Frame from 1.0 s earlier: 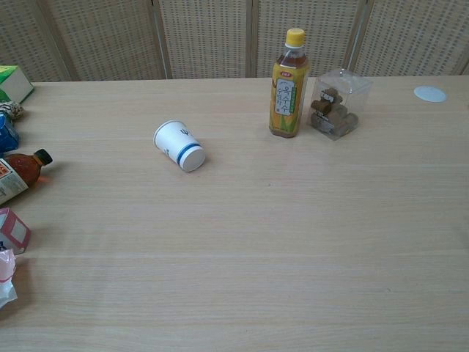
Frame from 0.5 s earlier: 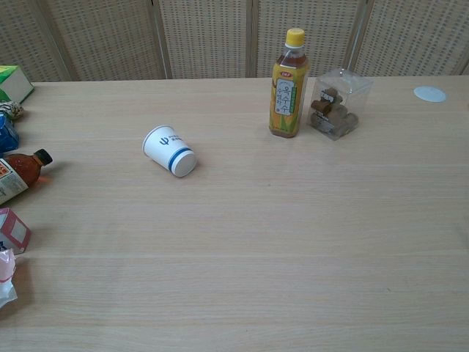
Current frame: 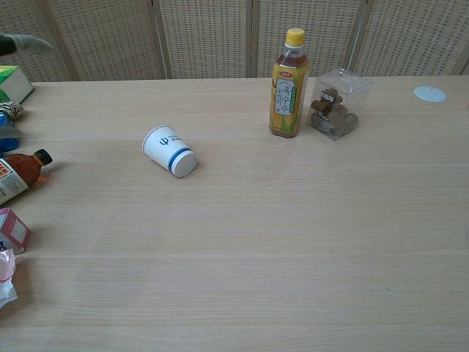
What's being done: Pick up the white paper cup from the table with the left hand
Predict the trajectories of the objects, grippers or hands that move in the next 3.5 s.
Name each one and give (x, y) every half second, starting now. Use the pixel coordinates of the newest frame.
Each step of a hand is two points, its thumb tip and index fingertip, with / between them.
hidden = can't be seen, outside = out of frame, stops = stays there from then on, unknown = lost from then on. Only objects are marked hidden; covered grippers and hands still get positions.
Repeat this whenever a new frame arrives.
white paper cup: (169, 150) (178, 146) (174, 147) (182, 144) (178, 148) (176, 143) (155, 84) (89, 16)
left robot hand: (22, 133)/(54, 51) (108, 140)/(144, 76) (155, 153)/(187, 99) (185, 169)/(212, 125) (172, 168)/(193, 135) (176, 157)/(185, 129) (160, 106)/(165, 63) (102, 31)/(106, 10)

